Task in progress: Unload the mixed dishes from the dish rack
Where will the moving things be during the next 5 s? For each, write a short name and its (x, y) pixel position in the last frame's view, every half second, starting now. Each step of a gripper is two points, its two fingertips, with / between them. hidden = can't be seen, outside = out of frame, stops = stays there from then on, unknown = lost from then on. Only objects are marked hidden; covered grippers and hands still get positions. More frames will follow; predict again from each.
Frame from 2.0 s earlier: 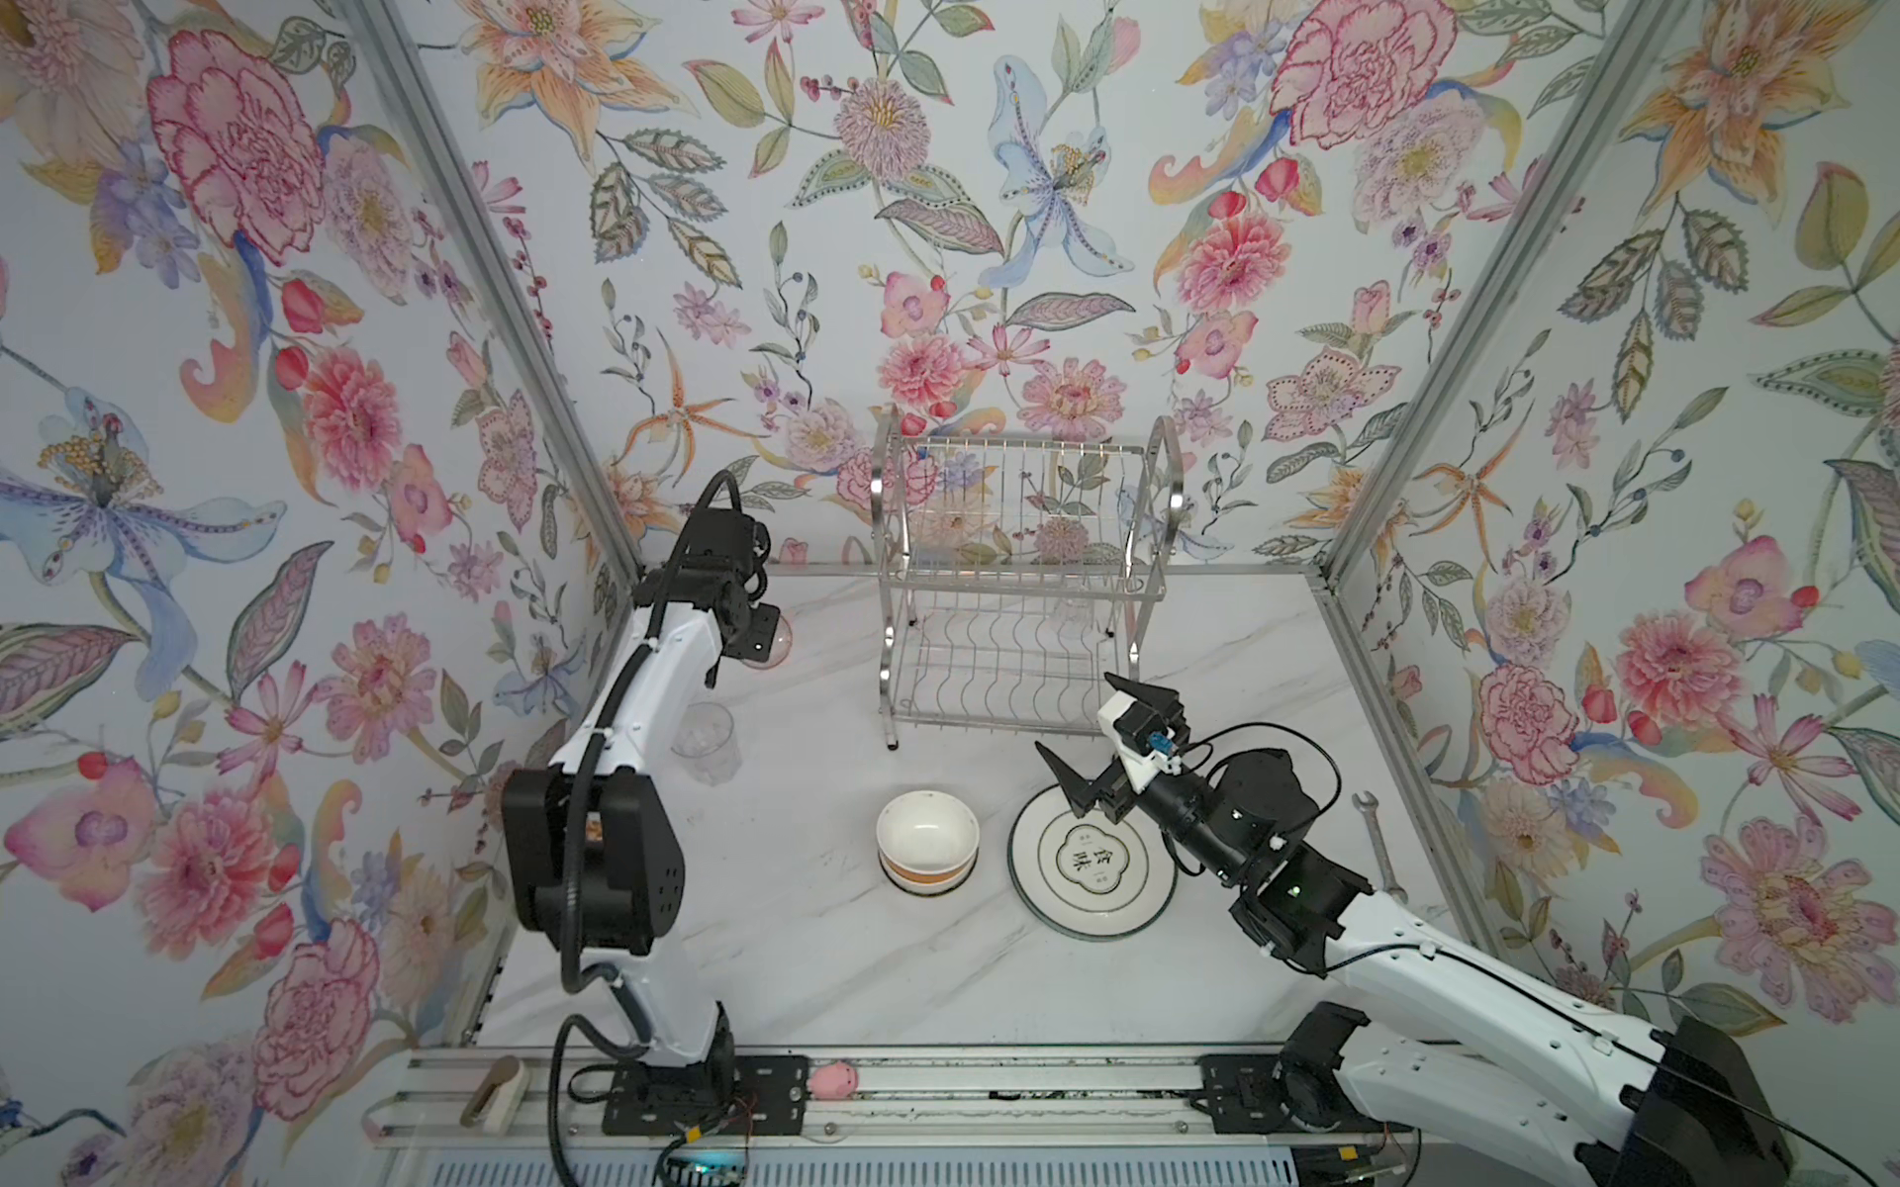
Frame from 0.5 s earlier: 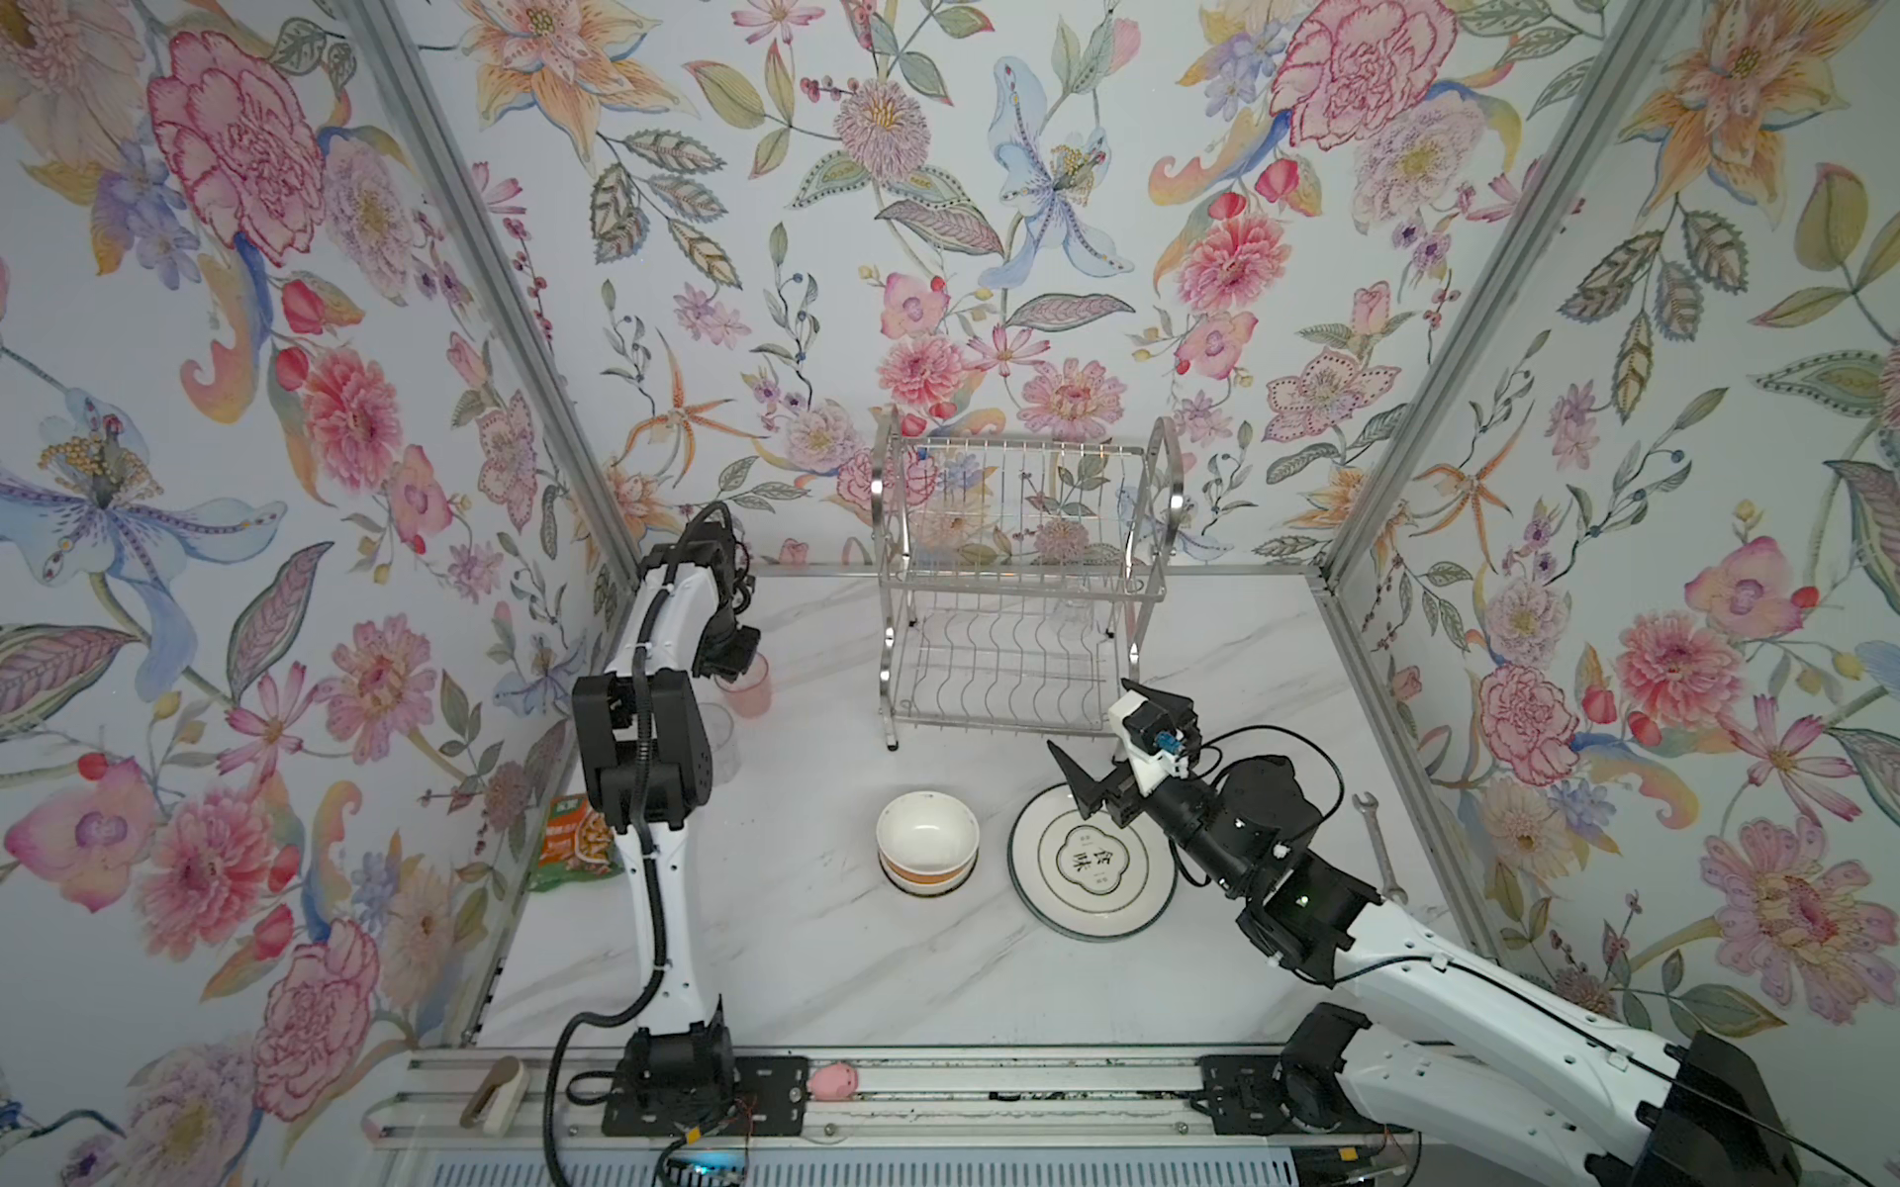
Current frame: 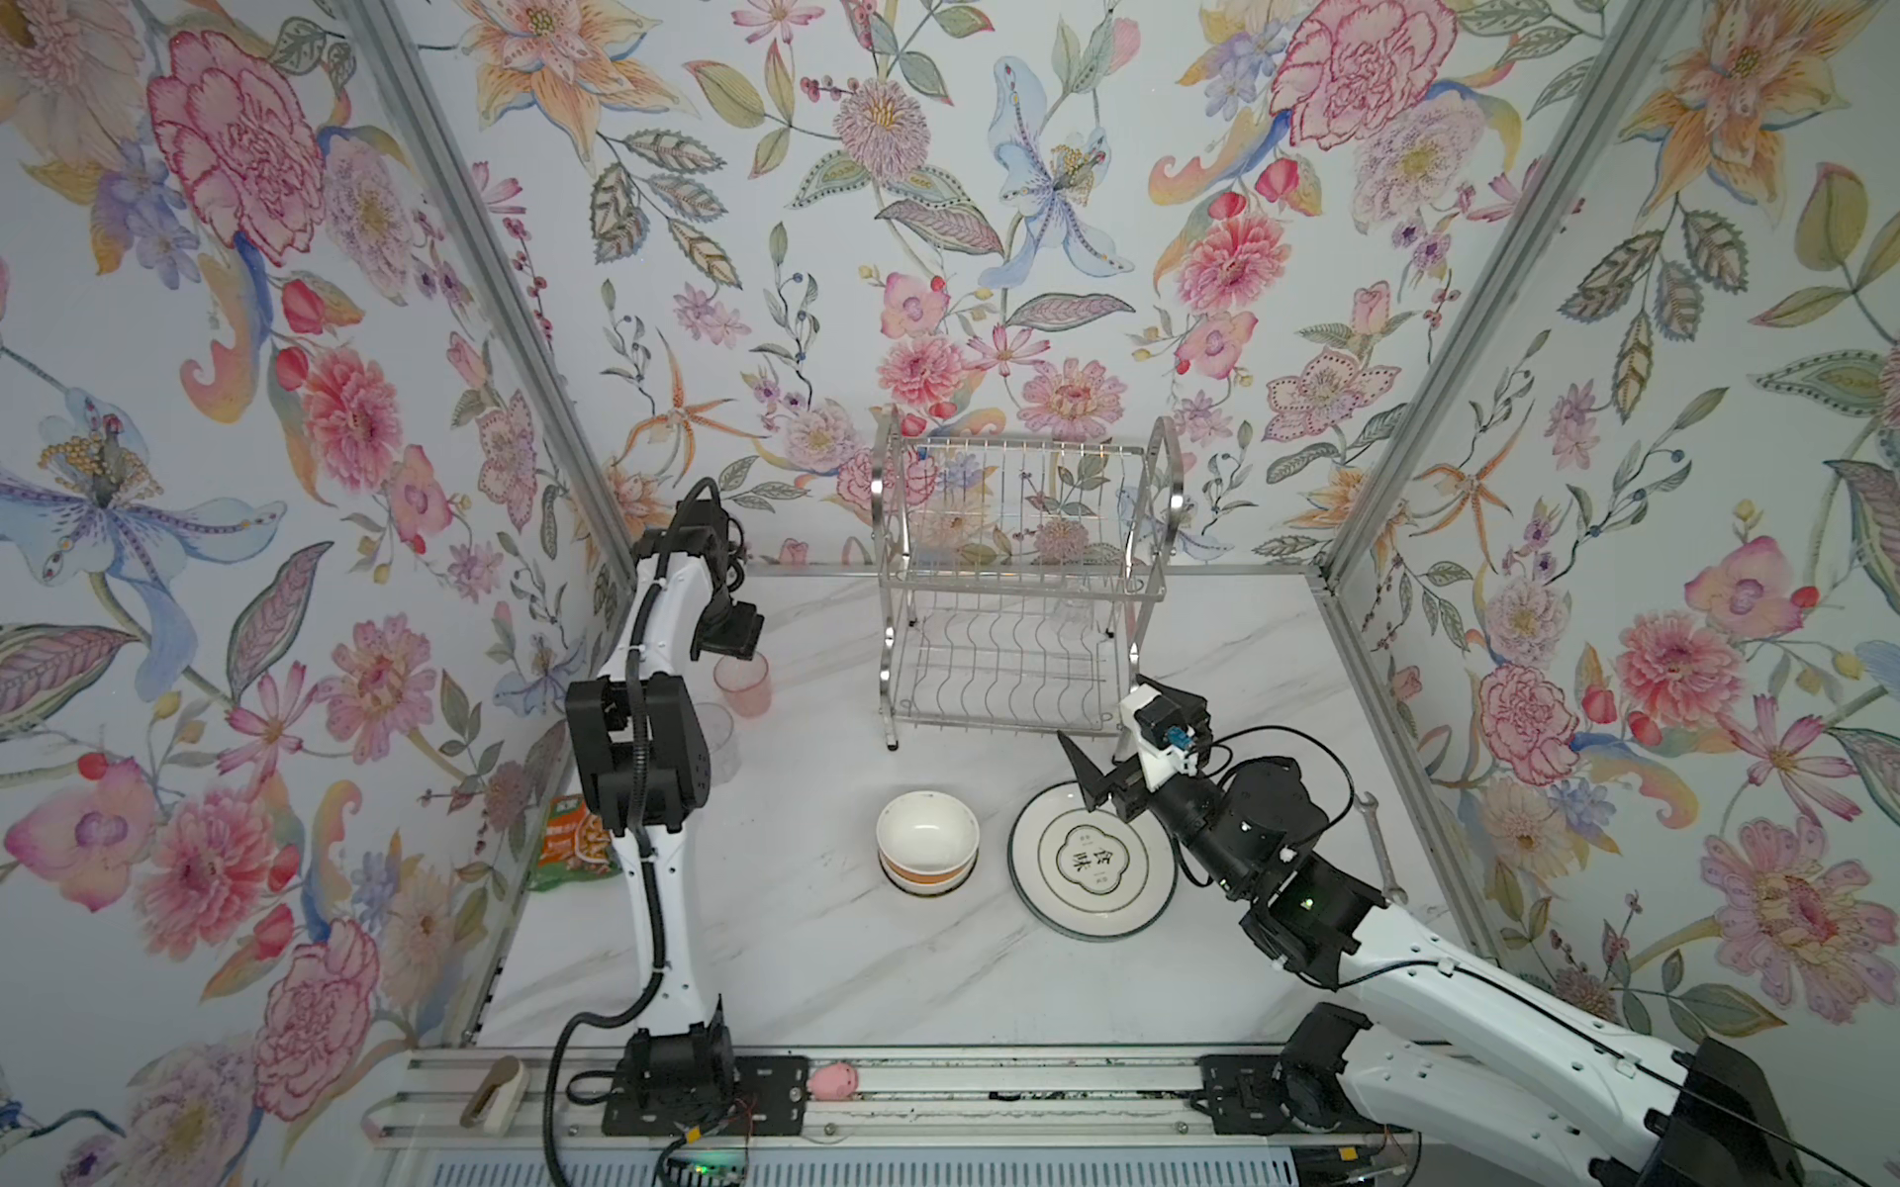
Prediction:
robot's left gripper: (690, 645)/(742, 654) (714, 573)/(786, 589) (813, 678)/(876, 703) (849, 675)/(907, 692) (869, 680)/(909, 690) (896, 681)/(919, 685) (909, 694)/(925, 695) stops
robot's right gripper: (1061, 732)/(1135, 680) (1116, 709)/(1202, 680) (1140, 692)/(1225, 675) (1126, 697)/(1206, 682) (1127, 697)/(1206, 683) (1120, 699)/(1199, 684) (1101, 716)/(1178, 693) (1050, 734)/(1121, 703) (1039, 683)/(1110, 659) (1040, 649)/(1111, 635) (1051, 621)/(1120, 612)

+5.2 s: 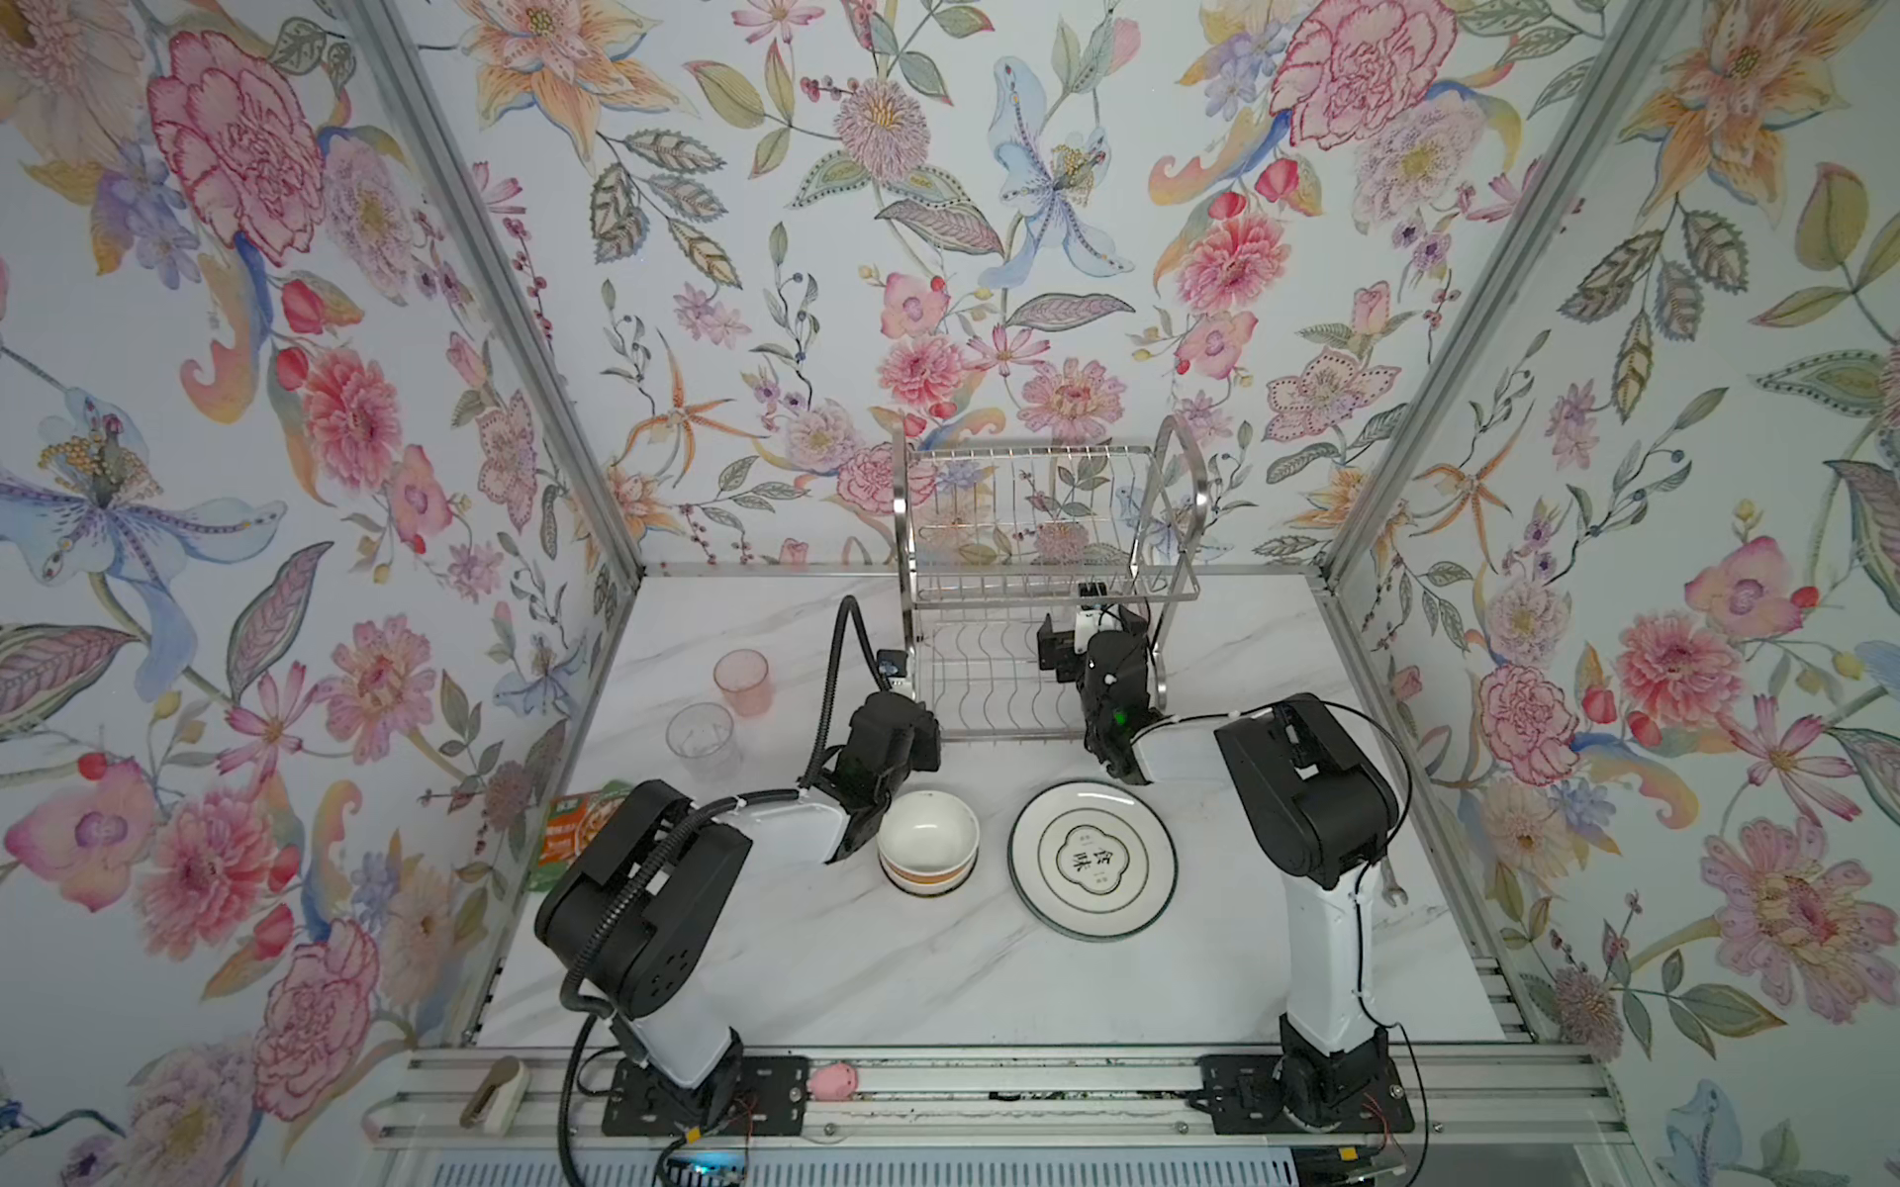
small clear glass: (1066, 611) (1066, 611) (1066, 609) (1066, 606) (1065, 610) (1064, 617) (1063, 623) (1059, 634) (1056, 644) stops
robot's right gripper: (1051, 615)/(1119, 607) (1048, 595)/(1114, 588) (1047, 584)/(1111, 578) (1053, 577)/(1108, 573) (1066, 583)/(1104, 581) (1058, 589)/(1092, 585) (1038, 604)/(1070, 593) (1036, 614)/(1066, 599) (1033, 632)/(1061, 614) stops

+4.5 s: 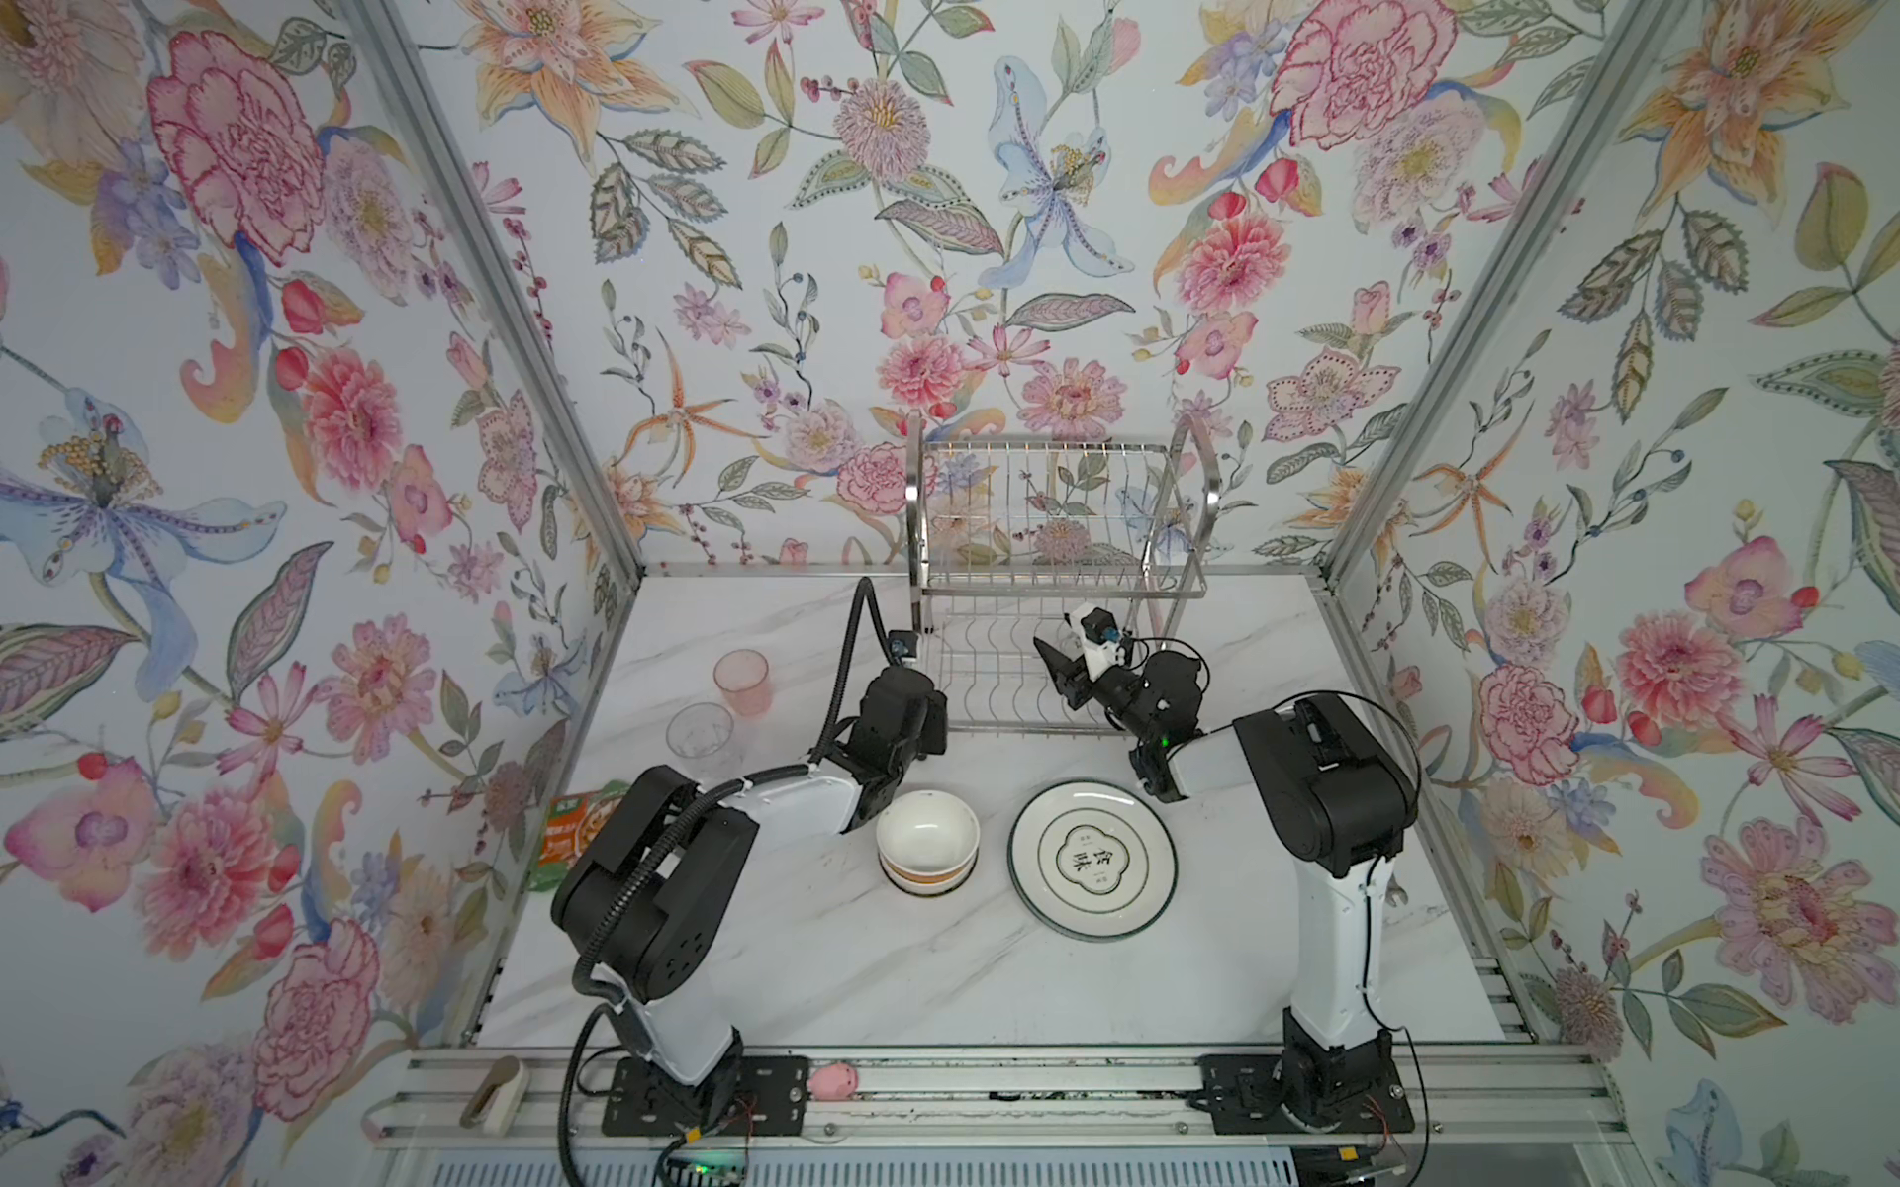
small clear glass: (1054, 650) (1055, 659) (1056, 667) (1068, 680) (1085, 694) stops
robot's left gripper: (917, 694)/(928, 695) (918, 685)/(932, 686) (908, 672)/(949, 674) (871, 656)/(945, 656) (866, 656)/(941, 679) (981, 672)/(1030, 736) (1061, 688)/(1088, 738) (1073, 684)/(1094, 722) (1082, 683)/(1085, 687) stops
robot's right gripper: (1036, 638)/(1064, 617) (1037, 631)/(1064, 607) (1036, 658)/(1062, 635) (1039, 672)/(1064, 650) (1064, 671)/(1087, 663) (1084, 662)/(1095, 678) (1086, 649)/(1091, 669) (1082, 654)/(1085, 674) (1079, 656)/(1082, 675) (1083, 652)/(1086, 678) (1114, 646)/(1123, 674)

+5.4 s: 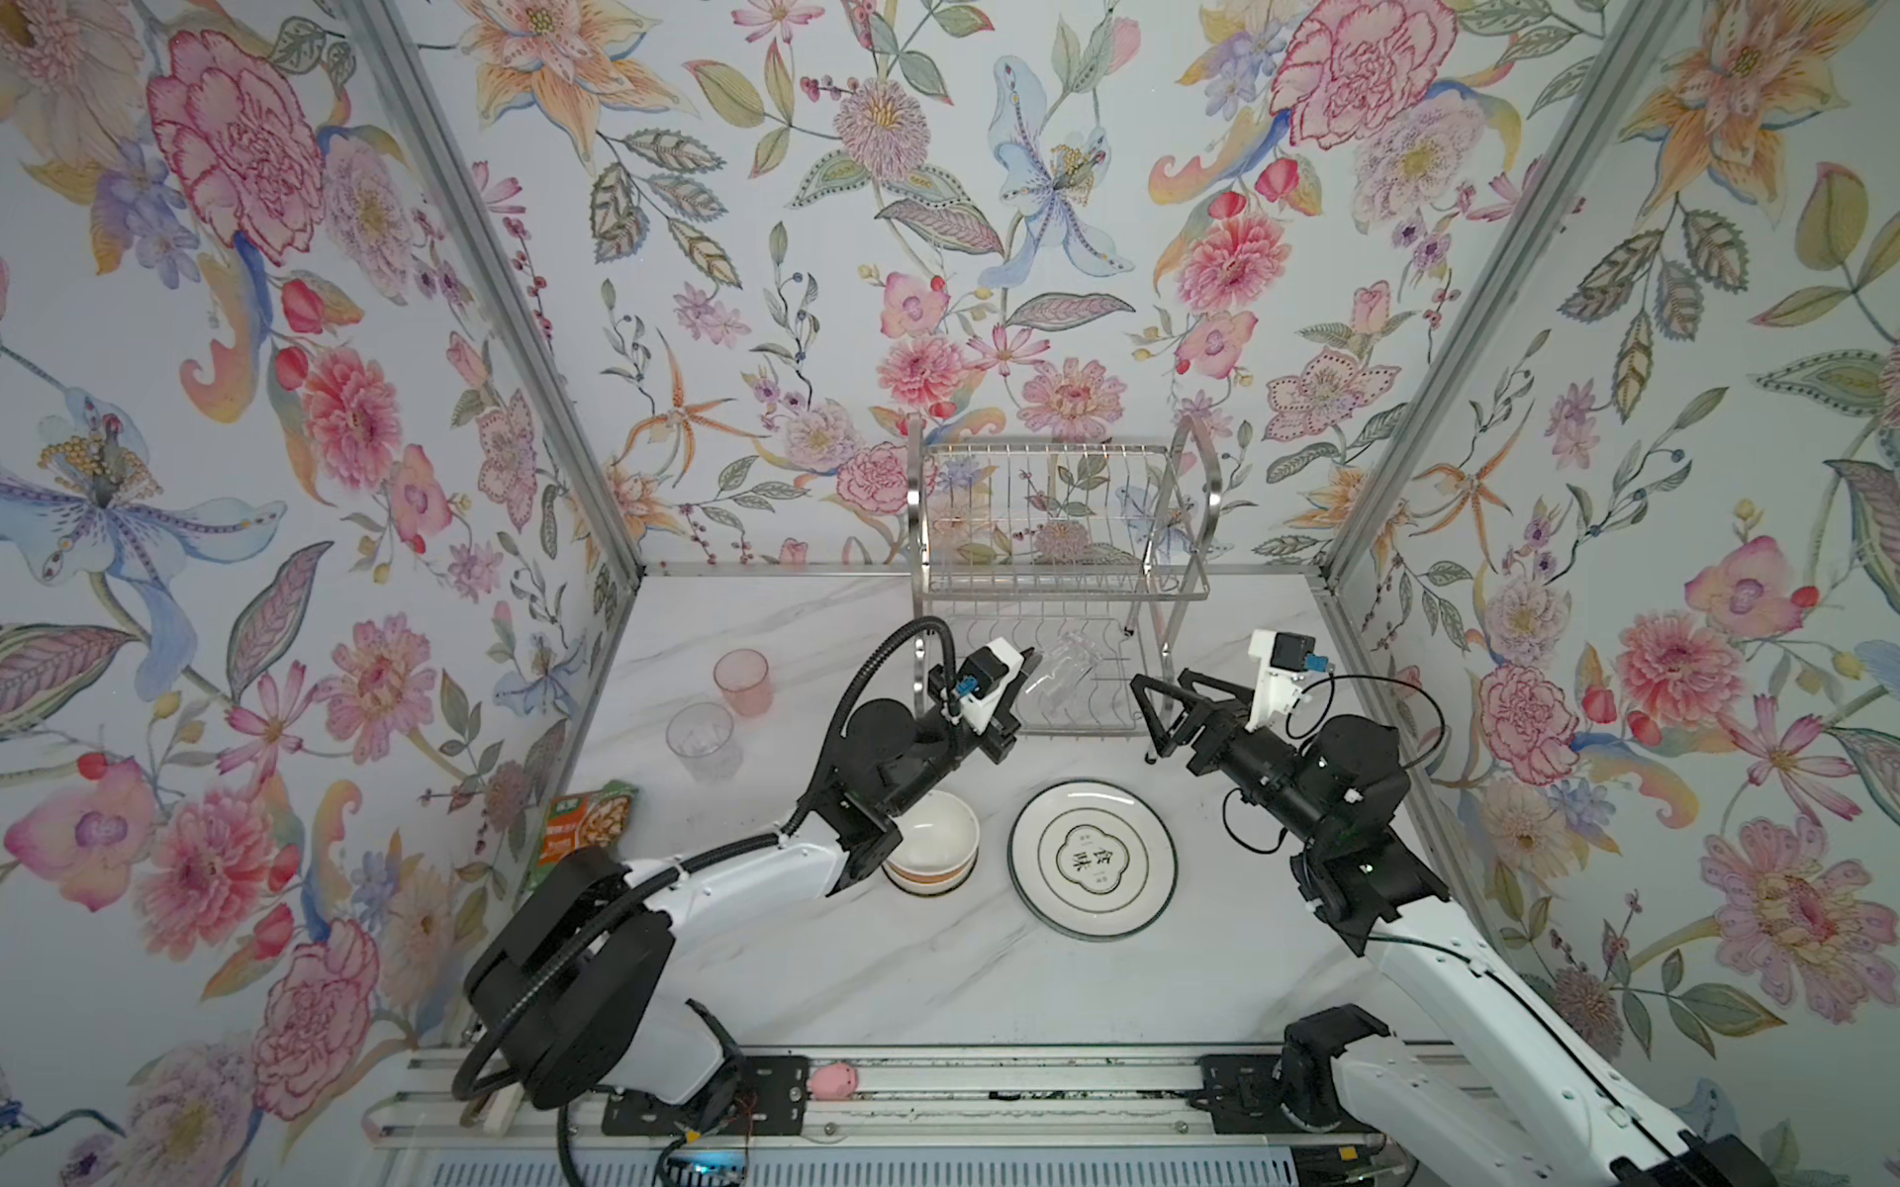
small clear glass: (1036, 680) (962, 635) (907, 633) (852, 631) (808, 635) (813, 662) (813, 677) stops
robot's left gripper: (1035, 654)/(1040, 660) (932, 624)/(938, 628) (780, 576)/(787, 578) (771, 615)/(777, 616) (792, 634)/(798, 636) (796, 666)/(800, 668) (795, 675)/(800, 677) (790, 668)/(808, 676) (782, 633)/(825, 648) (778, 571)/(846, 597) (737, 686)/(816, 707)
robot's right gripper: (1135, 679)/(1180, 676) (1105, 735)/(1171, 688) (1067, 747)/(1125, 687) (1048, 750)/(1101, 686) (1052, 755)/(1105, 693) (1055, 752)/(1110, 691) (1058, 749)/(1116, 690) (1063, 745)/(1123, 688) (1073, 735)/(1139, 682) (1129, 701)/(1206, 674) (1235, 708)/(1316, 721)

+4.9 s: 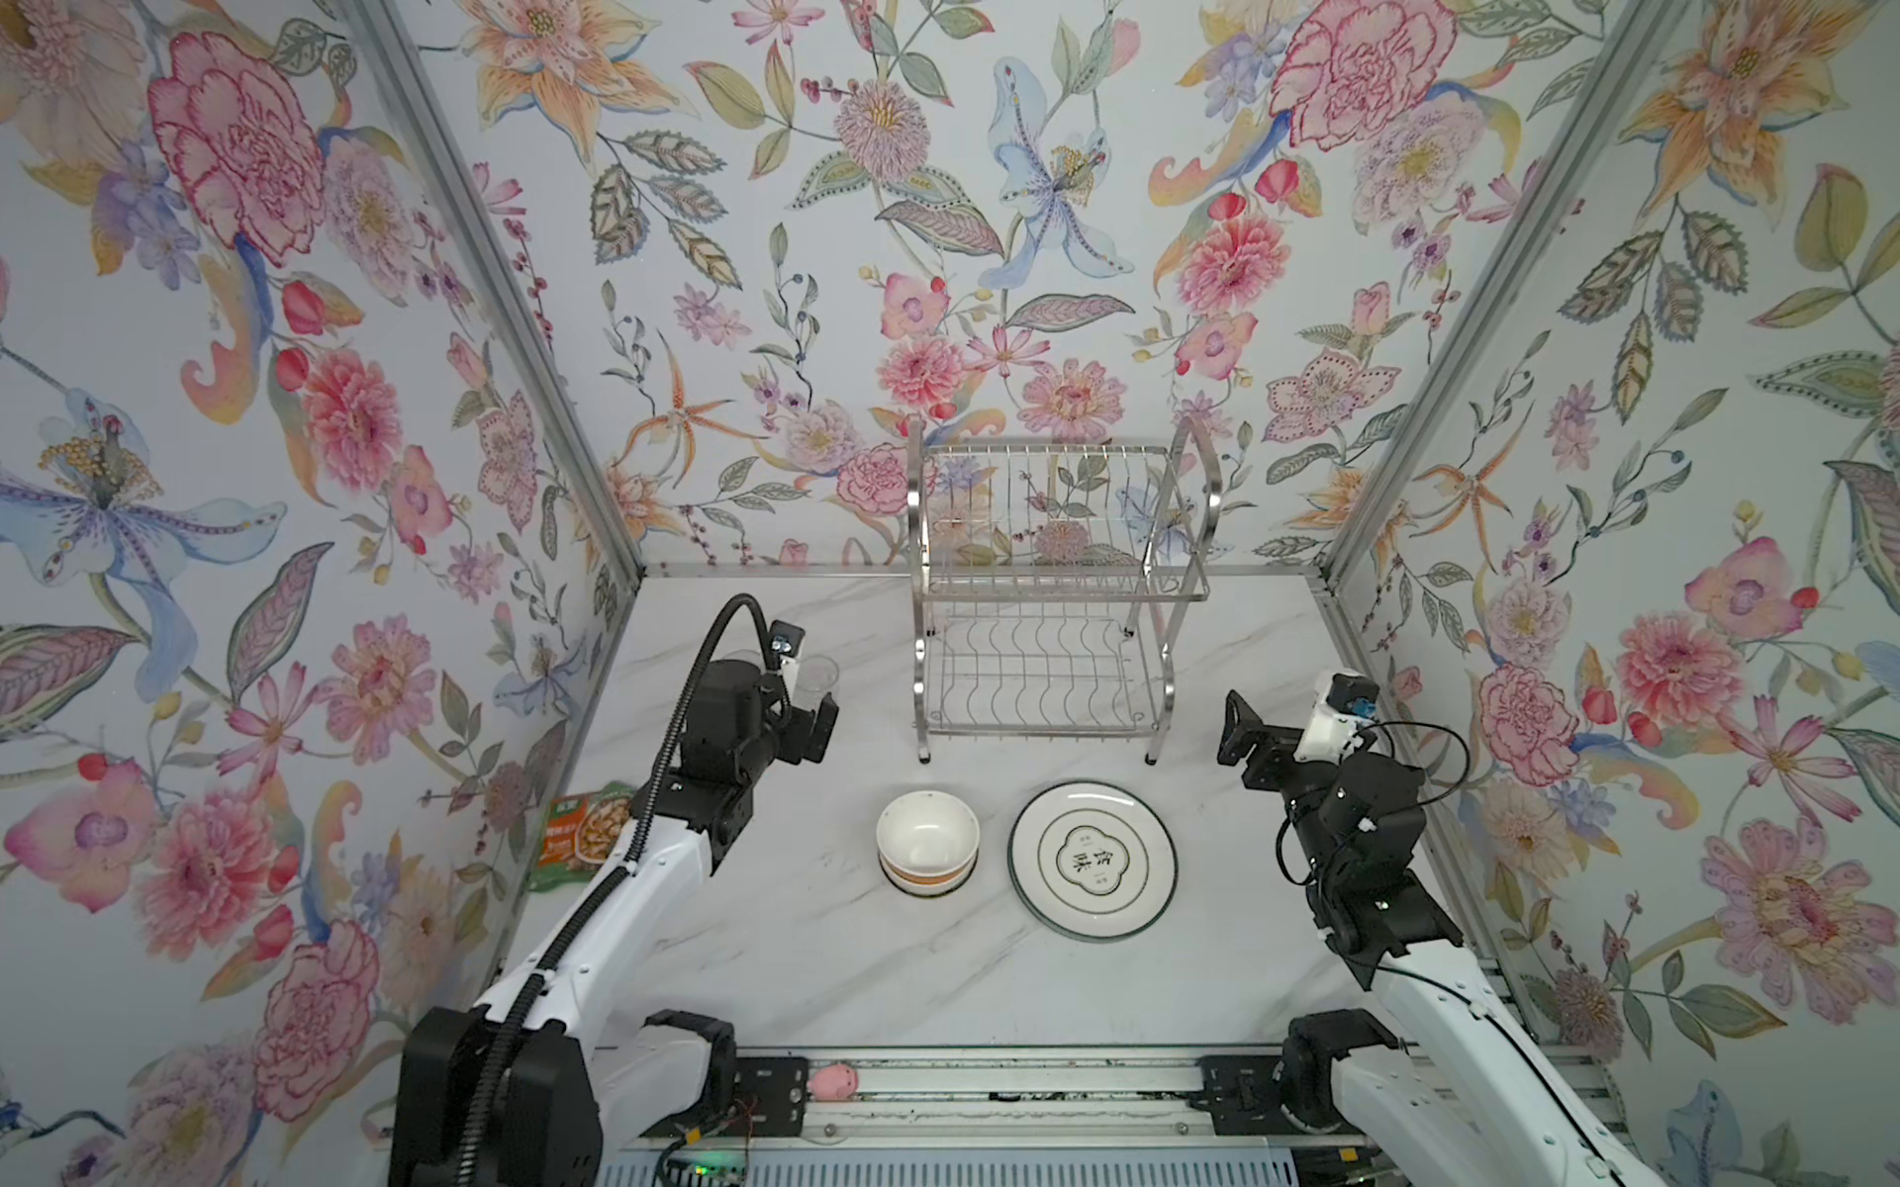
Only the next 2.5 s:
robot's left gripper: (750, 670)/(827, 696) (707, 710)/(789, 713) (700, 724)/(780, 724) (677, 733)/(757, 726) stops
robot's right gripper: (1231, 693)/(1313, 702) (1246, 744)/(1326, 763) (1241, 748)/(1320, 763) (1234, 737)/(1310, 749) stops

